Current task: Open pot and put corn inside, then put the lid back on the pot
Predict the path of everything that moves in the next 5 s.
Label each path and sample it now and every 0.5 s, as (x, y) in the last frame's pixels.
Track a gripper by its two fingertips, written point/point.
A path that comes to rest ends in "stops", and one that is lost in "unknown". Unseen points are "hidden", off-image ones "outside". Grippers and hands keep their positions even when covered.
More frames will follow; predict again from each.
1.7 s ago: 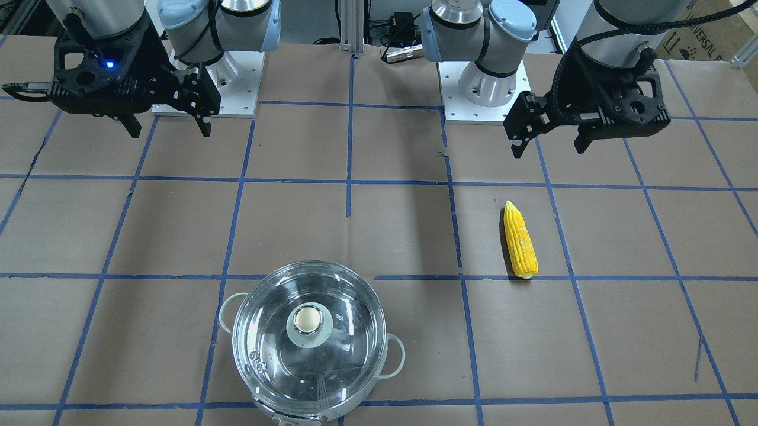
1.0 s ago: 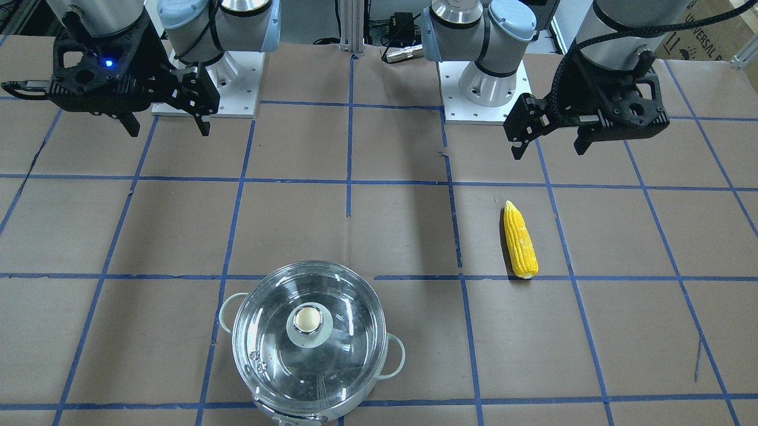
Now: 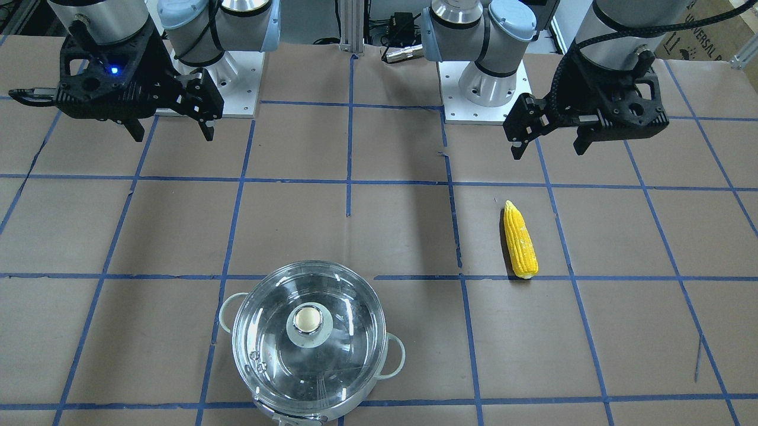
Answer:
glass pot lid with knob: (309, 336) (309, 336) (309, 336) (309, 336) (309, 336) (309, 336) (307, 337) (298, 332) (226, 274) (153, 216) (142, 189)
robot's left gripper: (574, 152)/(517, 156) (576, 153)/(519, 157) (577, 153)/(520, 157) (577, 153)/(520, 157) (576, 153)/(520, 157) (576, 153)/(520, 157) (576, 153)/(519, 157) (577, 153)/(520, 157) (576, 151)/(519, 155) (562, 162)/(509, 165) (552, 217)/(506, 216)
robot's right gripper: (209, 141)/(145, 141) (257, 202)/(194, 208) (332, 279)/(270, 290) (346, 310)/(288, 322) (340, 318)/(284, 330) (340, 322)/(286, 333) (330, 325)/(295, 333) (316, 325)/(285, 332) (261, 275)/(224, 284) (146, 212)/(105, 220) (180, 140)/(145, 146)

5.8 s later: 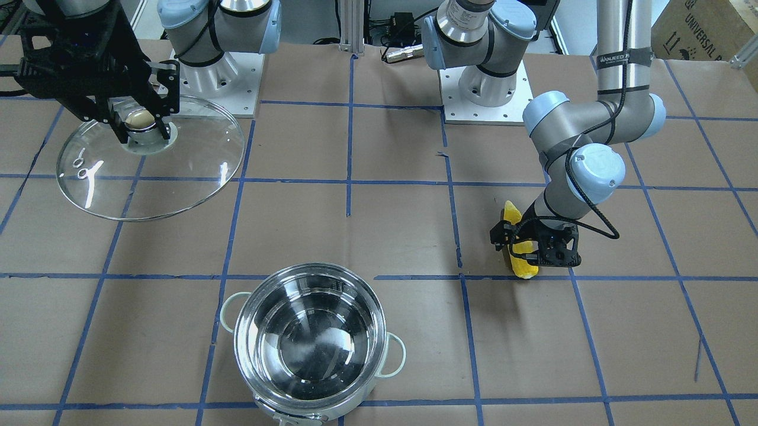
glass pot lid with knob: (150, 160) (161, 165) (169, 169) (171, 172) (172, 174) (172, 174) (180, 180) (210, 206) (240, 232) (267, 263) (287, 304)
yellow corn cob: (520, 240) (520, 242) (507, 250) (460, 278) (393, 308) (337, 334) (326, 346) stops
robot's left gripper: (537, 248)/(498, 246) (532, 250)/(505, 250) (521, 258)/(508, 258) (483, 290)/(469, 290) (393, 318)/(376, 316) (342, 346)/(326, 344) (349, 353)/(311, 349) (410, 331)/(352, 325) (499, 264)/(438, 257) (551, 177)/(491, 174) (561, 163)/(500, 161)
robot's right gripper: (166, 138)/(129, 142) (181, 139)/(144, 144) (185, 154)/(150, 159) (187, 157)/(152, 162) (187, 157)/(151, 161) (187, 157)/(152, 162) (187, 157)/(152, 161) (189, 157)/(153, 162) (226, 191)/(192, 195) (298, 265)/(265, 269) (319, 319)/(287, 324)

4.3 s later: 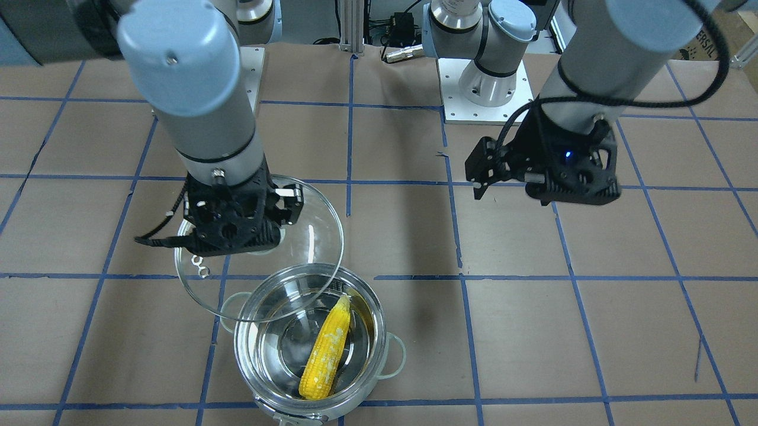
glass pot lid with knob: (259, 248) (280, 289) (301, 330) (307, 341) stops
robot's left gripper: (538, 200)/(478, 195) (562, 161)/(501, 160) (558, 167)/(499, 165) (558, 167)/(499, 165) (558, 163)/(499, 162) stops
robot's right gripper: (277, 237)/(243, 241) (315, 305)/(284, 309) (322, 337)/(291, 342) (323, 339)/(291, 344) (327, 332)/(296, 337) (330, 332)/(300, 336) (329, 330)/(299, 334) (328, 325)/(298, 329) (328, 324)/(298, 329) (331, 324)/(290, 329) (285, 318)/(220, 322)

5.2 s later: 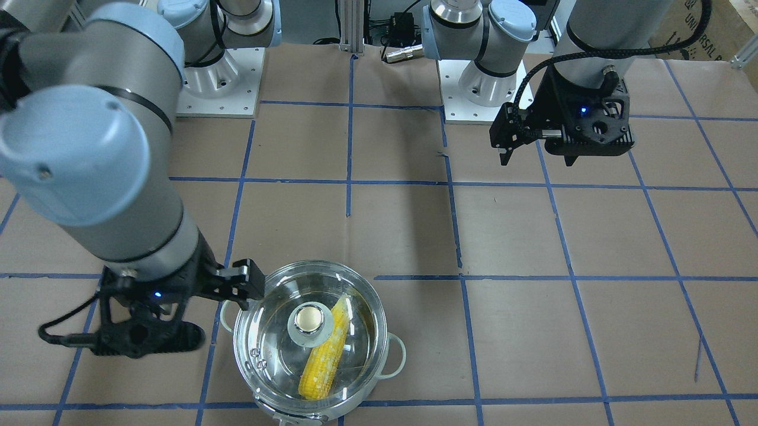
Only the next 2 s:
robot's left gripper: (564, 162)/(505, 161) (565, 161)/(506, 160) (564, 157)/(506, 159) (557, 147)/(501, 149) (564, 143)/(506, 145)
robot's right gripper: (247, 304)/(177, 307) (217, 179)/(148, 183) (225, 140)/(160, 145) (211, 149)/(145, 150) (211, 153)/(145, 154)

